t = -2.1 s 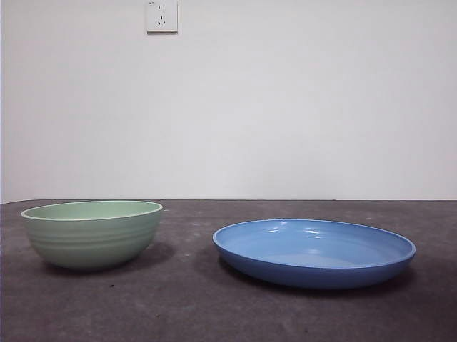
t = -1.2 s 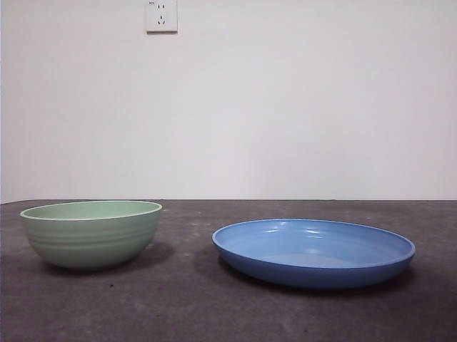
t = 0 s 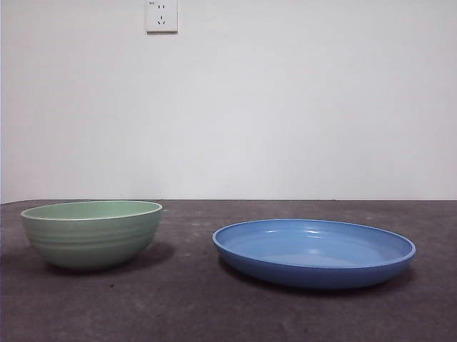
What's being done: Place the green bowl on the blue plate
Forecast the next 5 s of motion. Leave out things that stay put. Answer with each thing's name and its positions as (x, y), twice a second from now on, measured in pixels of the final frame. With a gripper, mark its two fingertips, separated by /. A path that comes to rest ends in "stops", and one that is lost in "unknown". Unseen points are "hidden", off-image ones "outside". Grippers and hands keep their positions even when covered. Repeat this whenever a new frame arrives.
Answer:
green bowl: (91, 234) (91, 234) (91, 234) (91, 234) (91, 234) (91, 234) (91, 234) (90, 234) (102, 199) (165, 157) (258, 180)
left gripper: outside outside outside outside (53, 130)/(0, 158) (76, 196)/(9, 222) (84, 223)/(25, 242) (62, 229)/(33, 238) (60, 194)/(49, 197) (120, 151)/(111, 153) (213, 174)/(204, 176)

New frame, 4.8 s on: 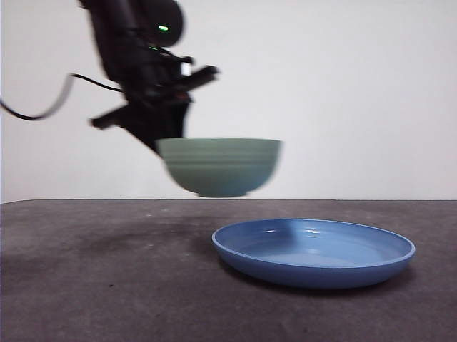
green bowl: (219, 167) (291, 195) (298, 215) (303, 230) stops
left gripper: (176, 160)/(166, 162) (246, 187)/(235, 190) (265, 203)/(236, 211) (279, 203)/(230, 216) (250, 97)/(185, 131) (124, 42)/(65, 87) outside outside outside outside outside
right gripper: outside outside outside outside outside outside outside outside (378, 106)/(439, 163) (368, 175)/(412, 211) (374, 225)/(402, 243)

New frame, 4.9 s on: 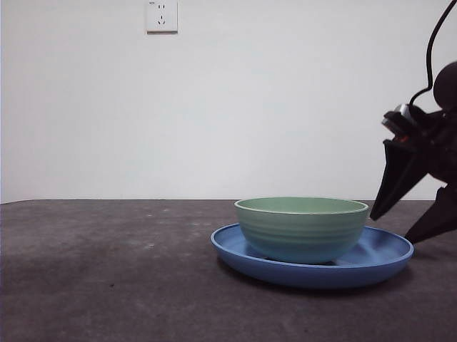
green bowl: (301, 230) (306, 228) (294, 202) (241, 173) (199, 186) (199, 222) stops
blue plate: (312, 254) (316, 255) (303, 227) (248, 197) (205, 208) (205, 244) stops
right gripper: (372, 219)/(403, 241) (380, 245)/(398, 251) (368, 226)/(381, 225) (316, 196)/(327, 196) (276, 204)/(287, 206) (287, 195)/(305, 201) (336, 75)/(386, 99) outside outside outside outside

